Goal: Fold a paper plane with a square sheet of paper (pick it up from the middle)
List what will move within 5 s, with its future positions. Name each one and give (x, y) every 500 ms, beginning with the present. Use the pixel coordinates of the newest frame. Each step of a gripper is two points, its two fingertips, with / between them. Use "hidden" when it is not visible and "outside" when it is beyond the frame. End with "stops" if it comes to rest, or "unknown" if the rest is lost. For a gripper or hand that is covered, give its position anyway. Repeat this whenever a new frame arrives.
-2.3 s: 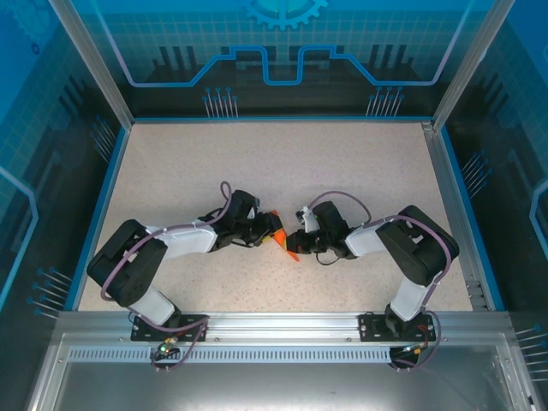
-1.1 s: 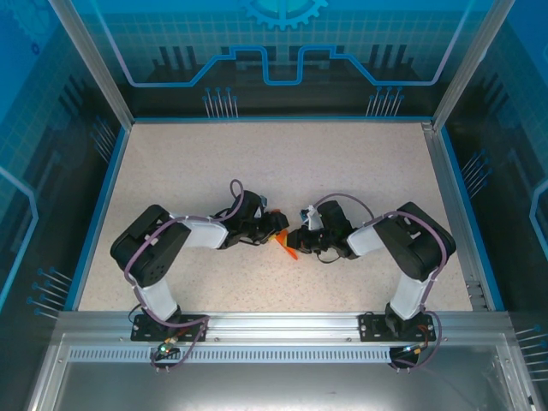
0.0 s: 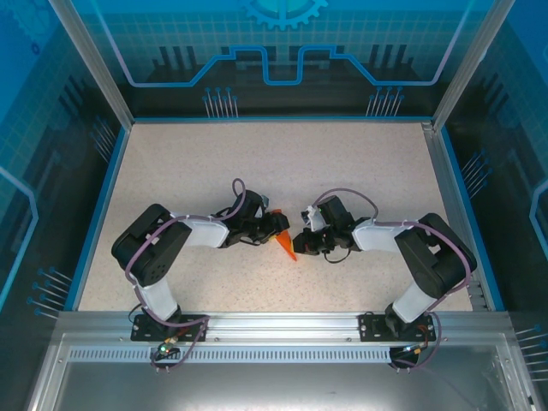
robot's right gripper: (292, 249)/(292, 249) (292, 255)/(292, 255) (292, 259)/(293, 259) (293, 261)/(294, 261) (293, 254)/(295, 254) (286, 255)/(287, 255) (288, 259)/(289, 260) (291, 265)/(292, 266) (296, 269)/(298, 269) (284, 245)/(286, 246) (287, 248)/(287, 248)

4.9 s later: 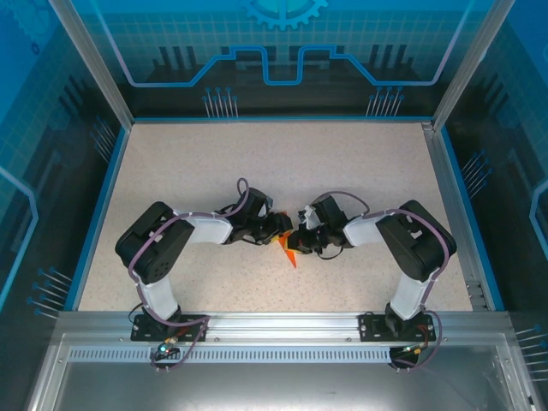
robot's left gripper: (282, 235)/(291, 229) (282, 225)/(292, 221) (280, 233)/(286, 230) (278, 233)/(283, 231) (276, 224)/(282, 222) (274, 219)/(279, 216) (269, 214)/(274, 212) stops
robot's right gripper: (286, 248)/(287, 248) (287, 249)/(287, 249) (287, 249)/(287, 249) (287, 249)/(287, 249) (287, 251)/(287, 251) (288, 252)/(288, 252) (288, 253)/(288, 253) (296, 257)/(296, 257) (274, 238)/(275, 238) (281, 248)/(281, 248) (284, 250)/(284, 250)

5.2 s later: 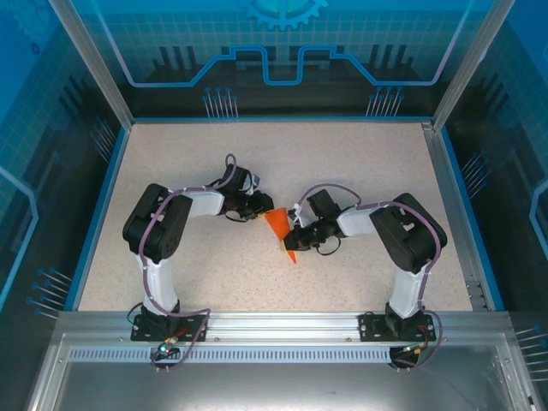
robot's left gripper: (267, 211)/(272, 208) (261, 202)/(267, 199) (283, 221)/(288, 219) (282, 229)/(286, 227) (282, 229)/(286, 227) (282, 229)/(286, 227) (283, 229)/(287, 228) (282, 229)/(287, 227) (275, 223)/(280, 220) (271, 215)/(275, 213) (262, 206)/(267, 204)
robot's right gripper: (284, 251)/(284, 251) (284, 251)/(284, 251) (284, 251)/(284, 251) (288, 252)/(288, 252) (290, 257)/(290, 257) (298, 268)/(298, 268) (287, 244)/(287, 244) (289, 253)/(289, 253) stops

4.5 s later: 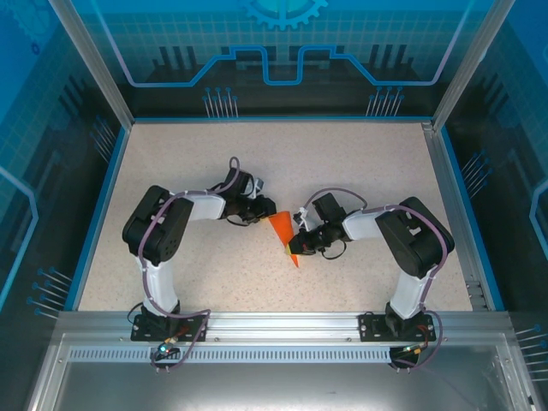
robot's left gripper: (270, 215)/(275, 213) (261, 206)/(267, 203) (280, 223)/(283, 222) (277, 229)/(280, 228) (277, 229)/(280, 228) (278, 229)/(280, 228) (277, 229)/(283, 227) (266, 220)/(285, 217) (279, 226)/(301, 226) (277, 232)/(291, 233) (275, 234)/(275, 234)
robot's right gripper: (289, 255)/(289, 255) (288, 254)/(288, 254) (288, 253)/(288, 253) (289, 251)/(289, 251) (284, 246)/(284, 246) (293, 262)/(294, 262) (307, 257)/(313, 258) (324, 233)/(335, 234) (326, 235)/(338, 237) (331, 238)/(344, 242) (317, 240)/(329, 243)

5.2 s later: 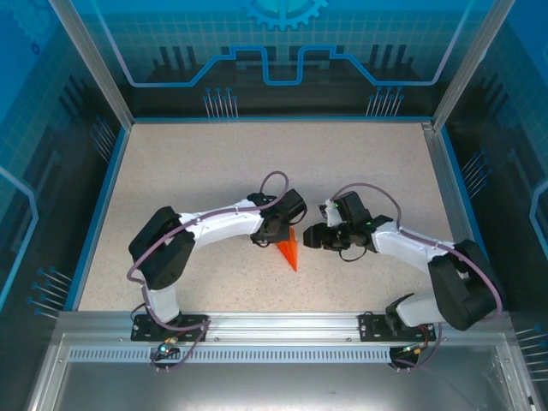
orange paper plane: (285, 239) (285, 239) (285, 240) (285, 240) (285, 239) (288, 225) (292, 209) (291, 214) (289, 211) stops
robot's left gripper: (271, 236)/(271, 236) (274, 234)/(274, 234) (273, 234)/(273, 234) (272, 235)/(273, 235) (272, 235)/(273, 235) (262, 226)/(275, 223) (229, 233)/(244, 227) (229, 234)/(243, 227) (230, 235)/(244, 228) (229, 235)/(244, 228) (224, 232)/(242, 225)
robot's right gripper: (304, 241)/(315, 243) (288, 243)/(298, 244) (284, 244)/(294, 246) (283, 247)/(290, 248) (284, 250)/(288, 250) (292, 231)/(292, 231) (298, 223)/(299, 223) (296, 227)/(301, 227) (291, 222)/(294, 222) (287, 222)/(294, 222) (288, 191)/(306, 190)

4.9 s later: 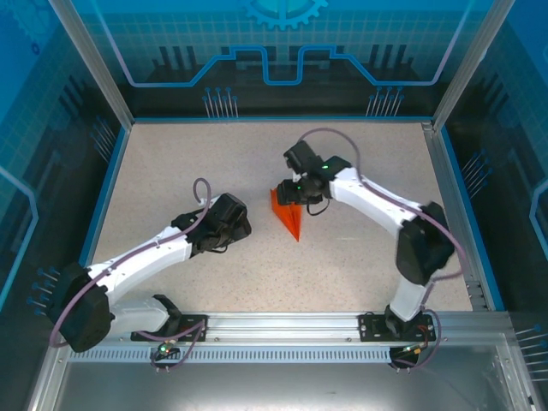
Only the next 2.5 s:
robot's left gripper: (226, 233)/(243, 226) (208, 227)/(235, 217) (172, 219)/(203, 211) (160, 208)/(190, 200) (177, 198)/(205, 196) (173, 196)/(201, 193)
robot's right gripper: (283, 200)/(300, 198) (336, 186)/(367, 182) (357, 209)/(387, 206) (352, 201)/(380, 196) (351, 195)/(379, 189) (351, 195)/(379, 189)

